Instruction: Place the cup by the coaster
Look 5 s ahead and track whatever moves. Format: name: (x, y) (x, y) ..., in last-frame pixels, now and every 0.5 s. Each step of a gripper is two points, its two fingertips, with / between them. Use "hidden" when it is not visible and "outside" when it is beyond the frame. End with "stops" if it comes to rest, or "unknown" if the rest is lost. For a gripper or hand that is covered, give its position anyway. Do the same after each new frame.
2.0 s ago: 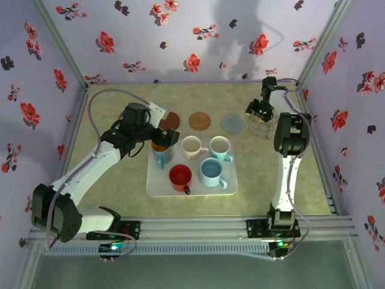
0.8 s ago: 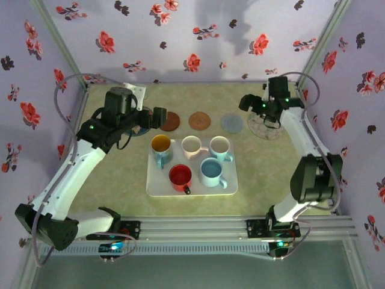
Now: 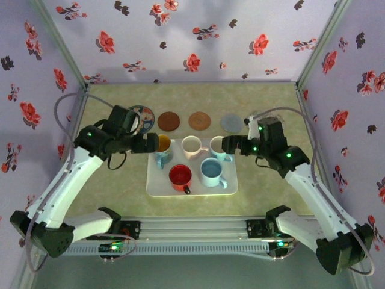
blue mug with yellow interior: (162, 151) (162, 151) (162, 151) (162, 151) (161, 149) (161, 149) (161, 149) (161, 148) (161, 148) (159, 147) (155, 129)
robot's left gripper: (130, 144)/(154, 142) (141, 159)/(161, 155) (151, 162)/(167, 160) (154, 160)/(167, 159) (154, 157)/(165, 157) (155, 158)/(165, 158) (155, 160)/(164, 160) (156, 160)/(161, 160) (156, 159)/(160, 160) (154, 159)/(158, 159) (152, 142)/(156, 142)
robot's right gripper: (224, 141)/(242, 141) (216, 156)/(233, 152) (215, 154)/(233, 152) (216, 153)/(234, 152) (215, 152)/(233, 151) (214, 153)/(232, 152) (214, 154)/(232, 152) (213, 153)/(231, 151) (213, 154)/(231, 151) (212, 155)/(229, 151) (208, 144)/(226, 137)

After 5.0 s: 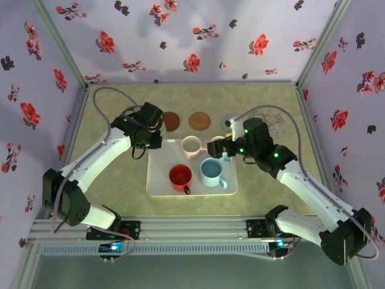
blue mug with yellow interior: (155, 129) (143, 112) (137, 113) (133, 114) stops
robot's left gripper: (152, 143)/(156, 143) (138, 129)/(142, 130) (128, 126)/(133, 126) (130, 126)/(135, 126) (132, 123)/(135, 123) (132, 124)/(136, 124) (130, 124)/(137, 124) (124, 120)/(139, 119) (123, 113)/(144, 112) (122, 120)/(146, 119) (126, 138)/(149, 138)
robot's right gripper: (208, 144)/(226, 137) (201, 135)/(218, 126) (194, 130)/(210, 122) (191, 126)/(207, 119) (188, 128)/(205, 121) (188, 129)/(204, 123) (188, 129)/(204, 123) (188, 129)/(204, 123) (191, 130)/(207, 123) (199, 145)/(215, 135) (200, 168)/(215, 156)

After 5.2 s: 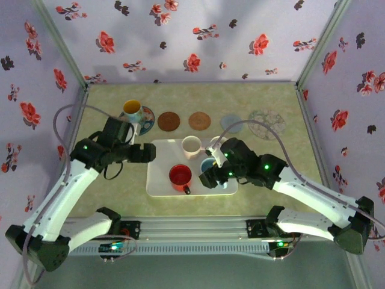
robot's left gripper: (131, 152)/(152, 152) (147, 173)/(156, 172) (159, 178)/(163, 177) (162, 183)/(164, 182) (164, 182)/(167, 181) (165, 177)/(168, 177) (165, 170)/(167, 170) (162, 174)/(165, 174) (165, 175)/(167, 174) (166, 172)/(168, 172) (167, 163)/(169, 163)
robot's right gripper: (201, 176)/(214, 165) (205, 177)/(212, 172) (204, 177)/(204, 177) (195, 174)/(195, 174) (193, 176)/(193, 175) (193, 178)/(193, 177) (190, 179)/(190, 178) (196, 175)/(197, 174) (195, 174)/(195, 173) (194, 177)/(194, 177) (189, 179)/(189, 179)

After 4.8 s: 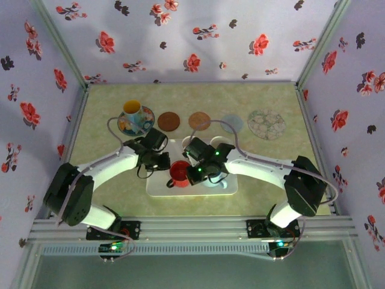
robot's left gripper: (166, 166)/(168, 166) (164, 158)/(167, 158) (146, 158)/(164, 163) (155, 162)/(174, 169) (166, 165)/(182, 172) (168, 172)/(183, 179) (169, 178)/(184, 185) (167, 181)/(180, 188) (169, 181)/(178, 186) stops
robot's right gripper: (191, 179)/(191, 179) (187, 176)/(189, 175) (187, 175)/(204, 163) (202, 170)/(220, 158) (205, 167)/(224, 157) stops

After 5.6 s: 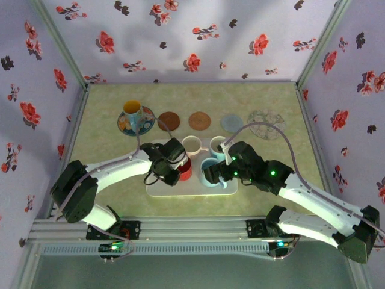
red mug with black handle: (180, 167) (174, 167) (168, 166) (162, 147) (156, 128) (163, 117) (167, 112) stops
robot's left gripper: (172, 179)/(175, 181) (168, 180)/(171, 182) (160, 178)/(163, 179) (153, 162)/(156, 163) (149, 142)/(152, 143) (158, 125)/(161, 126) (161, 121)/(164, 122) (163, 122)/(165, 122) (162, 122)/(164, 123) (161, 125)/(164, 125) (160, 125)/(165, 126)
robot's right gripper: (207, 169)/(226, 160) (207, 170)/(226, 160) (206, 167)/(225, 158) (198, 156)/(218, 146) (195, 146)/(215, 138) (195, 136)/(216, 130) (199, 128)/(218, 126) (194, 126)/(212, 124) stops

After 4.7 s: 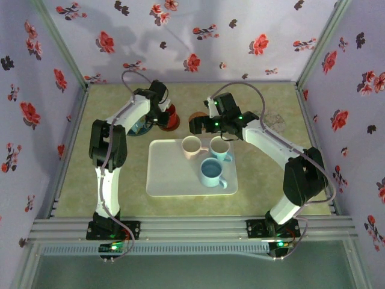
robot's left gripper: (161, 125)/(164, 125) (160, 124)/(165, 125) (159, 124)/(166, 125) (152, 117)/(171, 119) (150, 103)/(170, 107) (152, 116)/(172, 123) (163, 135)/(180, 148) (169, 146)/(183, 162) (163, 150)/(179, 166) (162, 155)/(177, 171) (163, 157)/(178, 172)
robot's right gripper: (192, 127)/(210, 124) (192, 127)/(210, 125) (192, 127)/(211, 125) (194, 128)/(213, 125) (203, 130)/(222, 125) (215, 145)/(235, 138) (220, 162)/(240, 155) (216, 174)/(235, 165) (216, 180)/(234, 174) (215, 183)/(231, 178) (214, 187)/(225, 182)

